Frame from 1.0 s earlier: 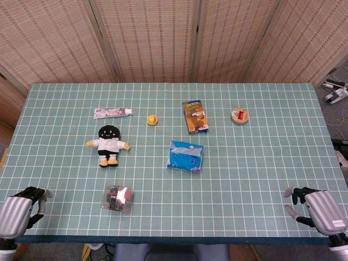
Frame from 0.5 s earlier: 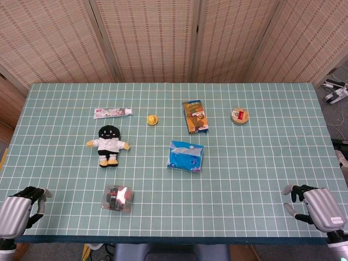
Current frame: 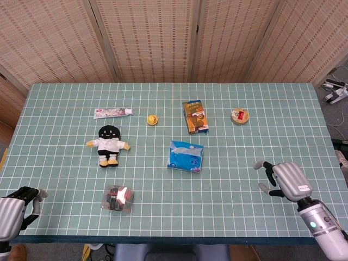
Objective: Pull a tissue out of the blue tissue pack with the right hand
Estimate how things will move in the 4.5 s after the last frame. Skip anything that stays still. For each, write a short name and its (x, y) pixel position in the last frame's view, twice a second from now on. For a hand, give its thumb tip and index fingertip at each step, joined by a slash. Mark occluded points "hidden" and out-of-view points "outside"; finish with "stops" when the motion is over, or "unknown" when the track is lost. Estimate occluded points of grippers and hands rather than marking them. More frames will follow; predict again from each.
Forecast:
white tissue: (186, 151) (186, 151) (186, 151) (186, 151) (185, 147) (173, 149) (157, 166) (169, 185) stops
right robot hand: (259, 185)/(254, 168) (224, 164)/(219, 147) (195, 161)/(189, 145) (192, 156)/(189, 145) (192, 153)/(190, 144) (178, 158)/(173, 146) (164, 166)/(158, 155) (174, 178)/(159, 137) (227, 187)/(221, 168) (280, 203)/(278, 183)

